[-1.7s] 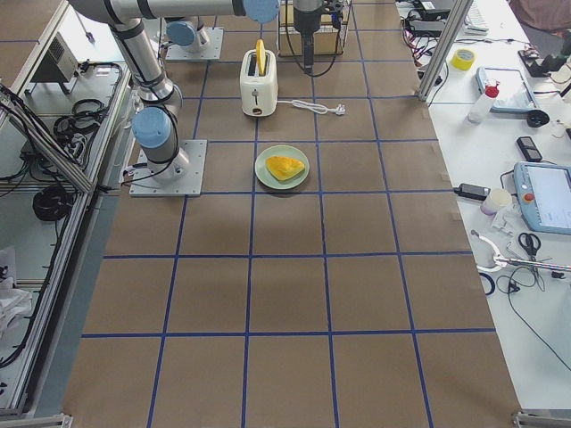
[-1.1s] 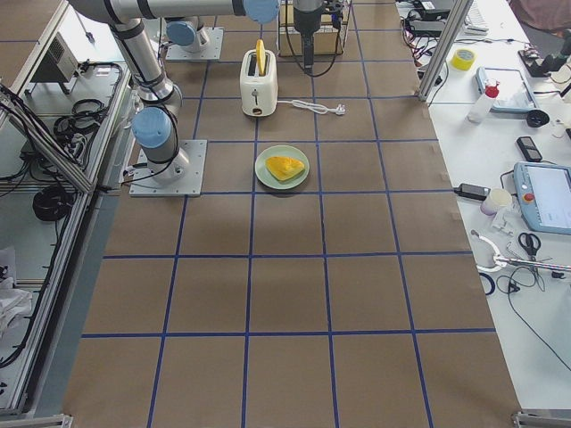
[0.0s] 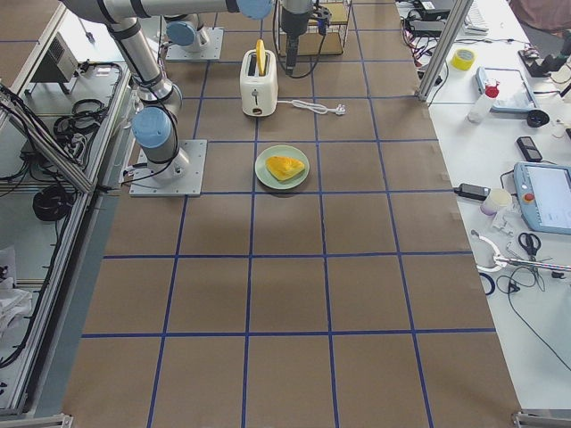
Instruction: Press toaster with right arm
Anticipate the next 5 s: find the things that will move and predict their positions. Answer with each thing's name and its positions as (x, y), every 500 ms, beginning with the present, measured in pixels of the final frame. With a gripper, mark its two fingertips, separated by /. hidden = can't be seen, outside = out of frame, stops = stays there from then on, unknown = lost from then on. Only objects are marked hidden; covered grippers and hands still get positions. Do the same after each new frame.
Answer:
robot's right gripper: (297, 56)/(296, 74) (257, 63)/(253, 77) (246, 78)/(243, 86) (242, 85)/(242, 85) (251, 89)/(251, 89) (256, 89)/(256, 89) (256, 88)/(256, 88) (255, 90)/(255, 90) (254, 93)/(254, 93) (252, 97)/(252, 97) (253, 100)/(253, 100)

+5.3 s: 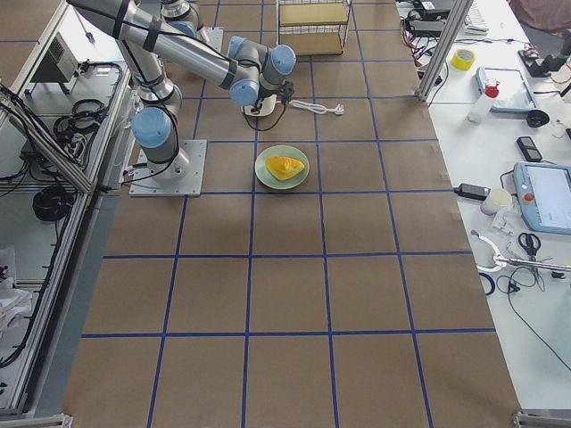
robot's right gripper: (253, 101)/(253, 101) (264, 94)/(264, 94) (279, 83)/(277, 88) (297, 62)/(294, 82) (302, 58)/(304, 77) (298, 56)/(301, 74) (297, 49)/(297, 68) (302, 48)/(302, 67) (312, 48)/(312, 67) (312, 49)/(312, 68) (314, 52)/(313, 71)

